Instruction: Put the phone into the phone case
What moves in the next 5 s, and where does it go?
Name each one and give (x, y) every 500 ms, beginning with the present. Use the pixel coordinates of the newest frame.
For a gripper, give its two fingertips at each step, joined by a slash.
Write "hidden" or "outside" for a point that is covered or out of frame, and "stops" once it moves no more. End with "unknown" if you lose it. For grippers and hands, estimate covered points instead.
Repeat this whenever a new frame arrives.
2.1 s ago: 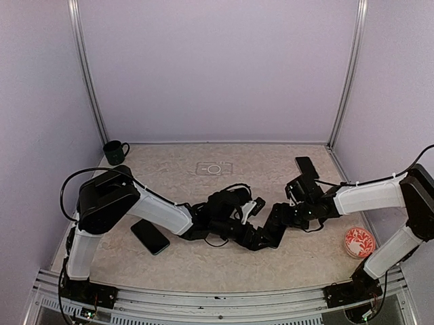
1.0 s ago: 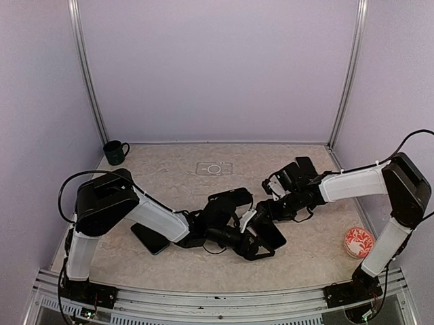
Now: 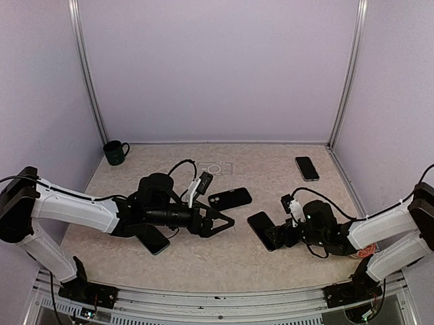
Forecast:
black phone: (267, 231) (267, 231) (267, 231) (265, 231) (258, 232) (247, 233) (237, 236) (232, 238) (228, 234) (224, 233) (222, 232)
robot's left gripper: (220, 215)/(233, 223) (206, 208)/(220, 214) (204, 206)/(218, 212) (204, 207)/(218, 213) (204, 207)/(218, 213) (196, 203)/(212, 203) (195, 213)/(211, 211) (198, 222)/(214, 219) (204, 222)/(216, 219) (210, 224)/(218, 221) (214, 223)/(218, 220)
robot's right gripper: (266, 232)/(286, 221) (256, 239)/(278, 226) (260, 238)/(280, 227) (259, 240)/(276, 229) (254, 239)/(269, 229) (242, 241)/(256, 228) (234, 247)/(247, 231) (231, 251)/(242, 233) (227, 245)/(238, 226) (223, 245)/(234, 225) (222, 245)/(233, 224)

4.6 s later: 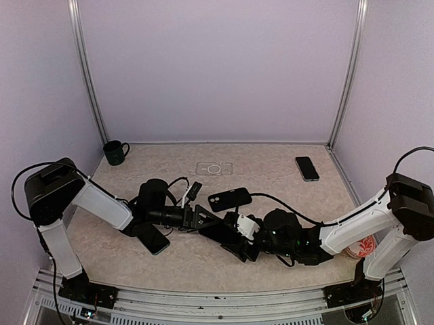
black phone: (222, 232) (222, 232) (222, 230) (222, 230) (223, 231) (216, 218) (210, 208) (208, 204) stops
robot's left gripper: (211, 224)/(219, 221) (214, 223)/(218, 220) (215, 224)/(217, 222) (217, 222)/(218, 221) (215, 222)/(215, 222) (205, 209)/(206, 209) (196, 199)/(196, 199) stops
robot's right gripper: (222, 245)/(233, 225) (222, 245)/(233, 224) (221, 243)/(232, 222) (222, 242)/(234, 221) (222, 231)/(241, 203) (238, 209)/(254, 189) (235, 214)/(240, 198) (220, 209)/(218, 200) (217, 210)/(214, 204) (215, 208)/(214, 204) (214, 206)/(214, 206)

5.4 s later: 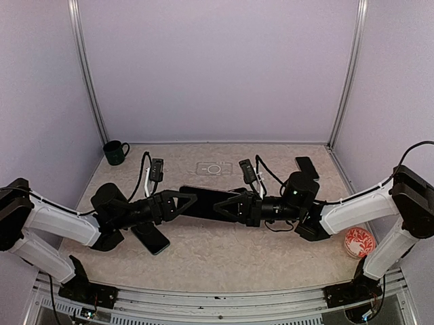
black phone: (210, 204) (222, 192) (235, 190) (248, 187) (244, 185) (241, 185) (243, 188) (244, 192) (246, 197) (244, 203) (242, 204)
black phone case: (230, 199) (230, 199) (230, 199) (230, 199) (230, 199) (230, 199) (230, 199) (231, 200) (233, 205) stops
robot's left gripper: (196, 196)/(196, 196) (184, 188)/(185, 192) (177, 191)/(185, 191) (175, 192)/(184, 191) (174, 194)/(184, 192) (170, 196)/(181, 191) (172, 202)/(184, 197) (173, 203)/(184, 198) (176, 204)/(187, 198) stops
robot's right gripper: (214, 207)/(214, 206) (227, 192)/(228, 192) (247, 182)/(247, 182) (250, 183)/(251, 183) (242, 185)/(243, 185) (241, 189)/(241, 189) (244, 187)/(244, 187) (244, 192)/(245, 193) (248, 198)/(249, 199) (244, 203)/(245, 204) (244, 204)/(244, 205)

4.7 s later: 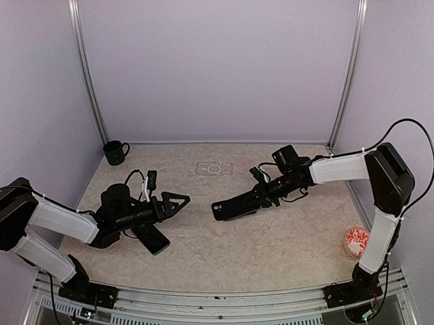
robot's left gripper: (178, 205)/(188, 198) (178, 203)/(188, 197) (178, 203)/(187, 196) (177, 202)/(187, 196) (176, 201)/(187, 195) (178, 201)/(190, 195) (184, 201)/(197, 196) (181, 195)/(196, 192) (158, 179)/(177, 176) (110, 174)/(133, 169) (82, 175)/(106, 168)

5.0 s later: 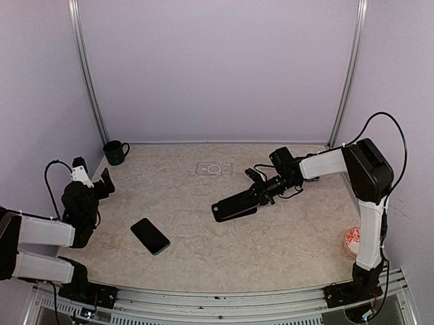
robot's left gripper: (82, 176)/(106, 169) (89, 180)/(113, 176) (89, 176)/(112, 171) (89, 176)/(112, 172) (89, 177)/(112, 172) (89, 177)/(112, 172) (89, 176)/(113, 171) (89, 176)/(113, 171) (90, 176)/(113, 172) (98, 160)/(123, 153) (115, 167)/(136, 157)

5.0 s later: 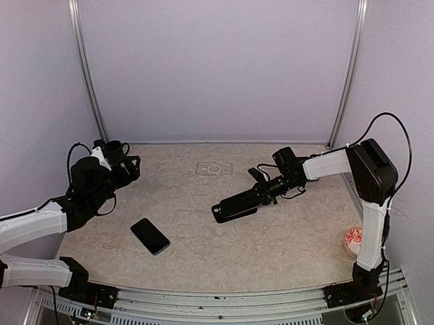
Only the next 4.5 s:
black phone: (240, 203) (240, 203) (241, 203) (243, 200) (245, 197) (245, 200) (246, 205) (247, 209) (247, 213) (245, 215)
black phone case: (234, 210) (234, 210) (234, 210) (234, 210) (234, 210) (234, 210) (235, 212) (237, 217) (239, 221) (239, 222)
robot's left gripper: (118, 168)/(138, 158) (156, 174)/(175, 165) (186, 190)/(204, 179) (192, 198)/(209, 185) (196, 204)/(212, 190) (207, 212)/(223, 199) (211, 217)/(228, 204) (214, 217)/(231, 204) stops
robot's right gripper: (244, 202)/(245, 202) (245, 202)/(245, 203) (245, 203)/(245, 203) (246, 201)/(246, 202) (249, 196)/(250, 197) (249, 198)/(249, 199) (249, 202)/(250, 203) (250, 212)/(251, 212) (249, 214)/(249, 215) (247, 215)/(247, 215)

